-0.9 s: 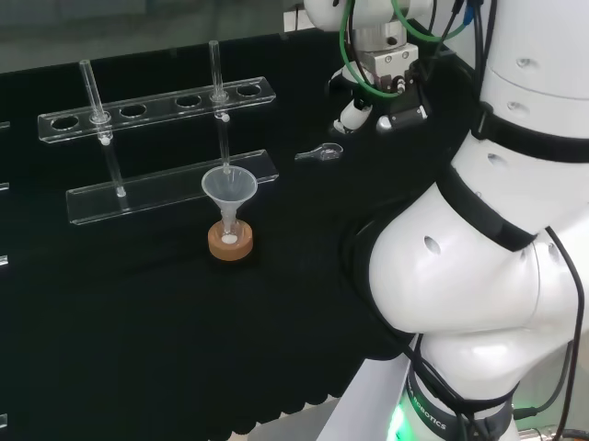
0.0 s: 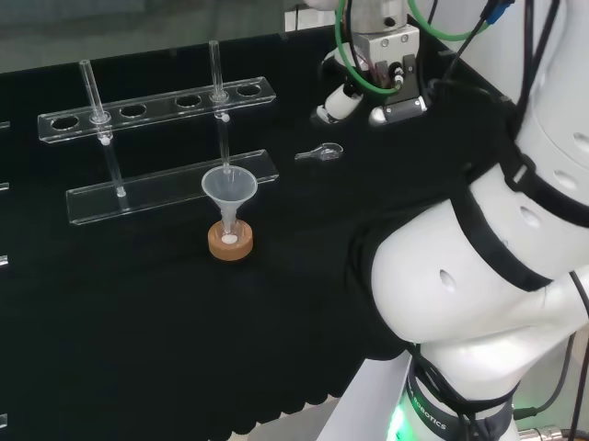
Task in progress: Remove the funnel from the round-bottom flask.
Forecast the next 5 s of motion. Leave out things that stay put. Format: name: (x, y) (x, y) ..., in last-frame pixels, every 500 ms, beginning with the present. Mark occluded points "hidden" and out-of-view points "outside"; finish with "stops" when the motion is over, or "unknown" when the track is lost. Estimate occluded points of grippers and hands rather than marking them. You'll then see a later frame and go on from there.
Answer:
robot's hand: (324, 96) (278, 115) (235, 134) (219, 154) (211, 165) (208, 174) (212, 178) (217, 182) (220, 182) (232, 188) (232, 195)

